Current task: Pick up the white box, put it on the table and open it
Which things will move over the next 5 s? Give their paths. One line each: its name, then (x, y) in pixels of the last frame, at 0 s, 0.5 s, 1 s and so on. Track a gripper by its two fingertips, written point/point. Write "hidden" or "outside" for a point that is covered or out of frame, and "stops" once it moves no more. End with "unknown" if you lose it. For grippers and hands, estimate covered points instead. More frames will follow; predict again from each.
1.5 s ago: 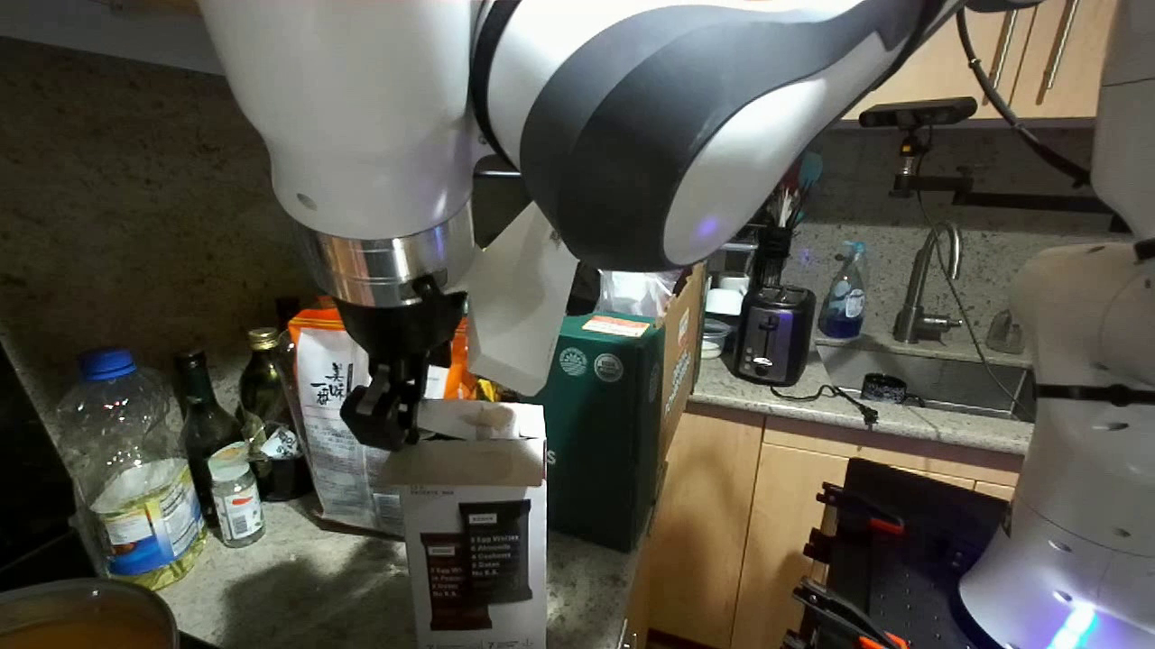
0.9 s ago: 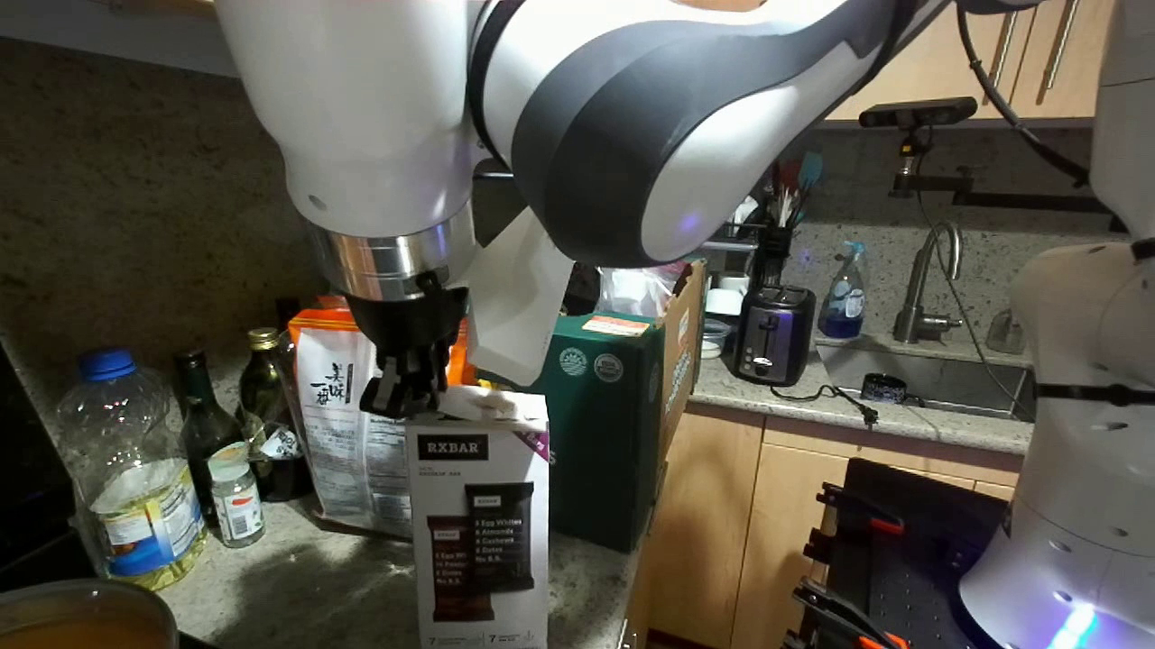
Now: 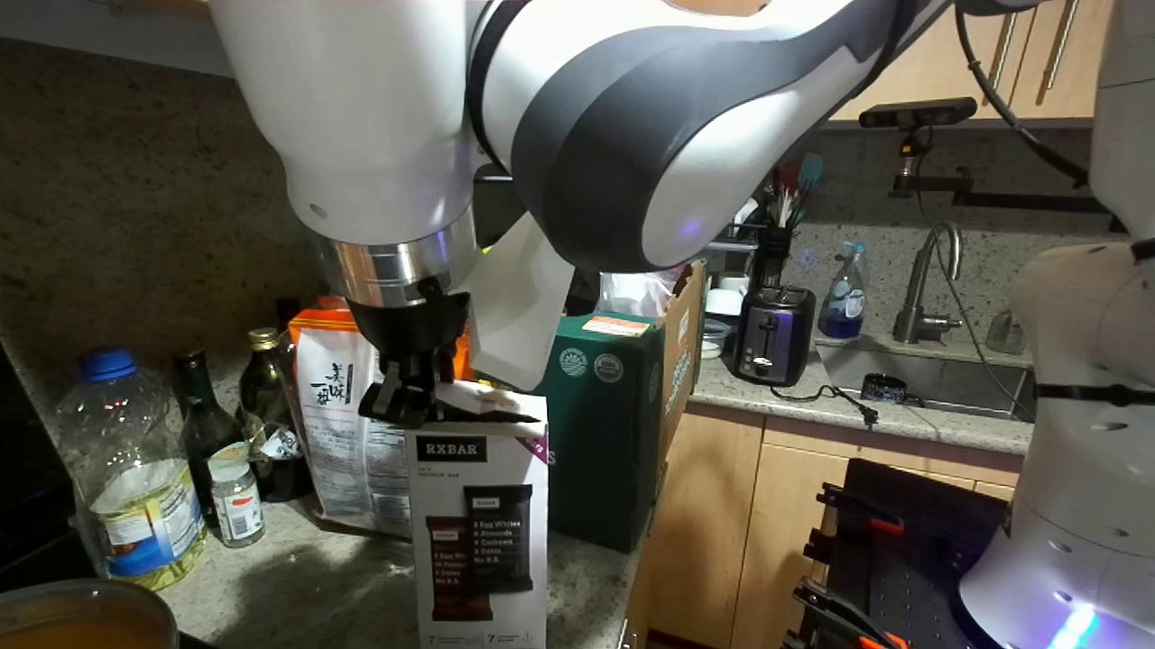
gripper: (439, 381)/(424, 417) (436, 403)/(435, 405) (432, 405)/(432, 406) (433, 387)/(432, 388) (436, 368)/(435, 369) (432, 376)/(414, 416) (431, 360)/(390, 444) (407, 401)/(387, 440) (388, 396)/(366, 439) (387, 382)/(364, 425) (395, 371)/(369, 417)

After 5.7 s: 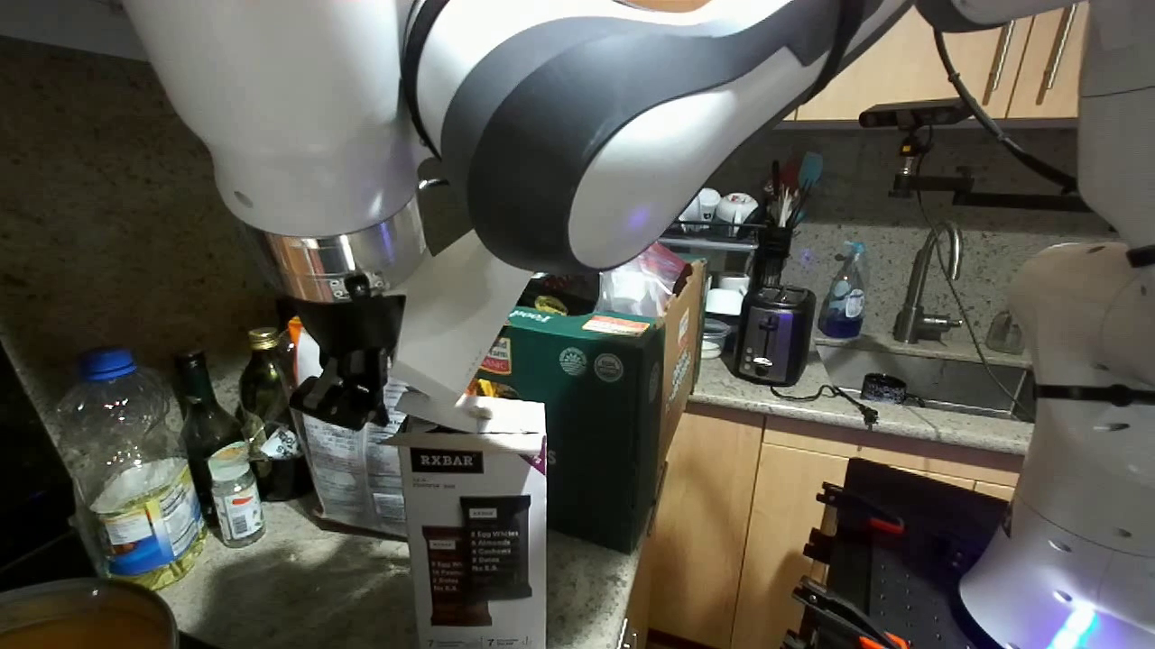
white RXBAR box: (476, 539) (479, 547) (482, 554) (482, 542) (477, 519) (473, 513) stops
gripper: (403, 377)/(375, 419) (400, 402)/(397, 406) (396, 405)/(394, 407) (394, 384)/(392, 385) (417, 360)/(416, 361) (412, 363)/(411, 364) (413, 363)/(412, 363) (409, 366)/(408, 366) (408, 366)/(407, 366) (407, 367)/(406, 367) (416, 361)/(397, 355)

